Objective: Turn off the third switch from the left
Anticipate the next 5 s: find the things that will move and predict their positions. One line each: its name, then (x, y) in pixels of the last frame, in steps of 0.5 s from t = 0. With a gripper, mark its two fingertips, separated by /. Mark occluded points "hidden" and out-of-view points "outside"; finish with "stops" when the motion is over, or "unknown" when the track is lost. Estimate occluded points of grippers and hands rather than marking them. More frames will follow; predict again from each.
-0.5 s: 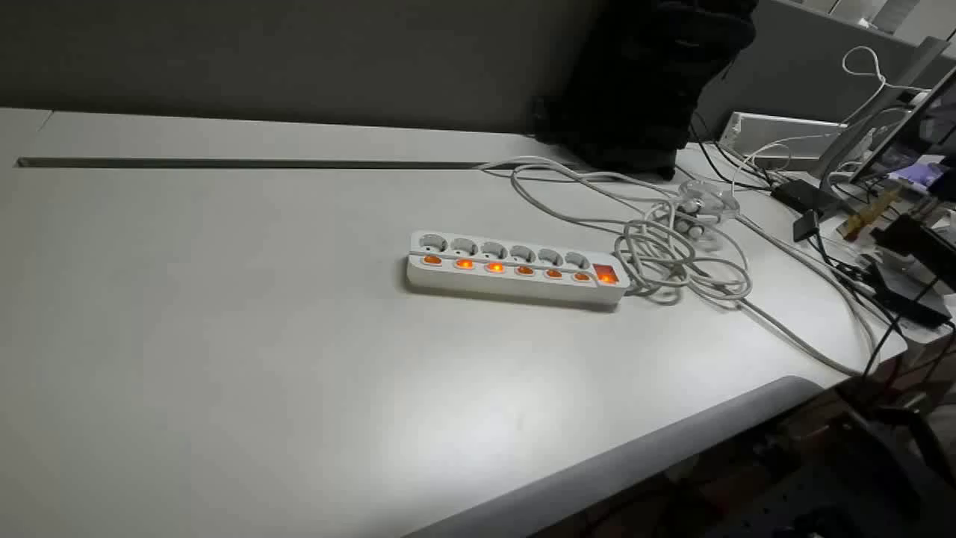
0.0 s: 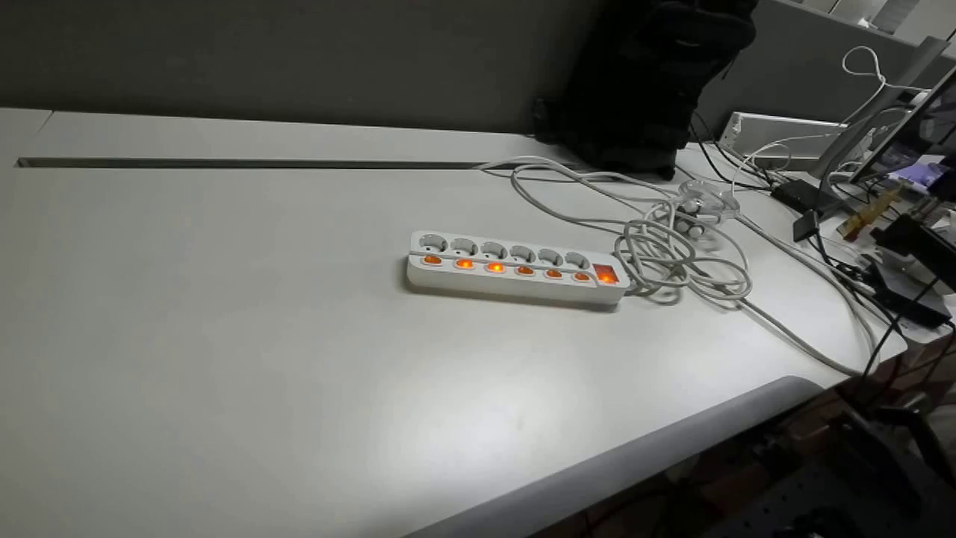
black robot gripper: outside outside outside (489, 97)/(573, 94) (501, 158)/(563, 156) (519, 199)/(539, 199) (526, 211)/(532, 211) (526, 219)/(531, 219) (523, 235)/(528, 235) (517, 261)/(522, 261) (512, 276)/(517, 276)

